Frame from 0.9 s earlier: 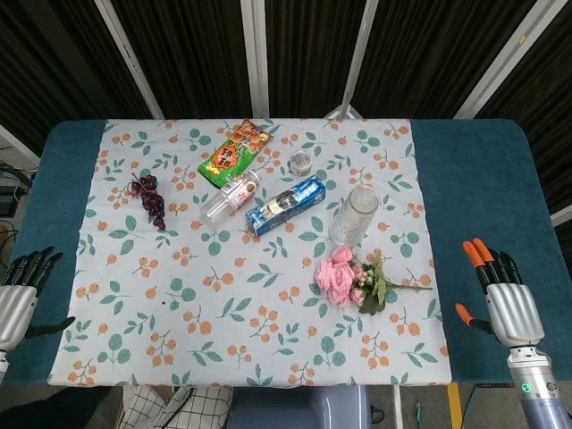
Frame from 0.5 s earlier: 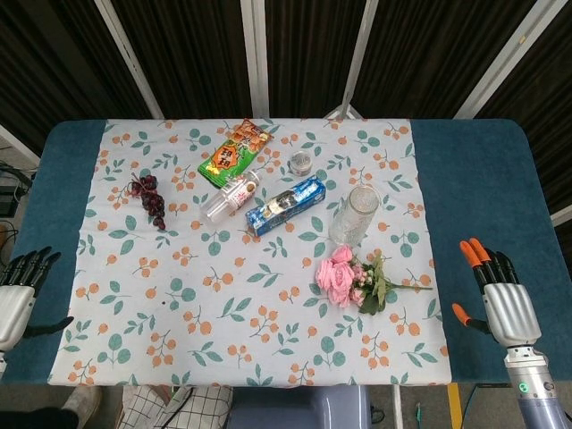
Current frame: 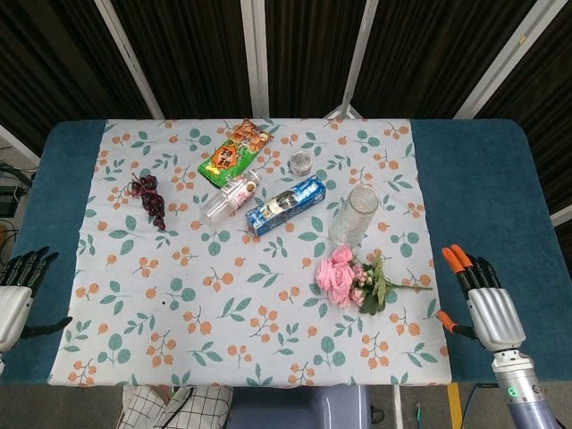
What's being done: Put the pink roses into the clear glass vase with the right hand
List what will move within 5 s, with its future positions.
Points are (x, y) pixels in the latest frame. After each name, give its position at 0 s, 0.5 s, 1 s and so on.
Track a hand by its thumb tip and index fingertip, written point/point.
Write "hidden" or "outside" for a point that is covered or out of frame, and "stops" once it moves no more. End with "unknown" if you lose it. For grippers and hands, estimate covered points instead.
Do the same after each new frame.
pink rose bouquet: (357, 281) (357, 281) (357, 281) (357, 281) (362, 278) (419, 222) (466, 142) (431, 112) (415, 119) (412, 148) (405, 173)
right robot hand: (439, 313)/(445, 249) (398, 315)/(394, 254) (373, 313)/(367, 255) (359, 302)/(354, 252) (364, 299)/(364, 260) (408, 244)/(418, 215) (436, 159)/(454, 140) (401, 126)/(420, 112) (389, 131)/(406, 118) (387, 157)/(405, 143) (383, 179)/(400, 165)

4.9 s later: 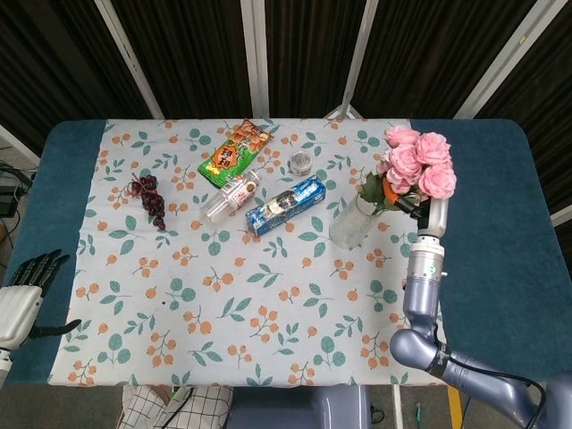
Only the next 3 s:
pink rose bouquet: (408, 173) (396, 171) (386, 171) (387, 176) (385, 181) (386, 188) (388, 189)
right robot hand: (385, 180)/(402, 165) (374, 178)/(391, 164) (365, 178)/(383, 164) (364, 187)/(381, 170) (359, 200)/(376, 176) (362, 216)/(379, 181) (366, 226)/(384, 182)

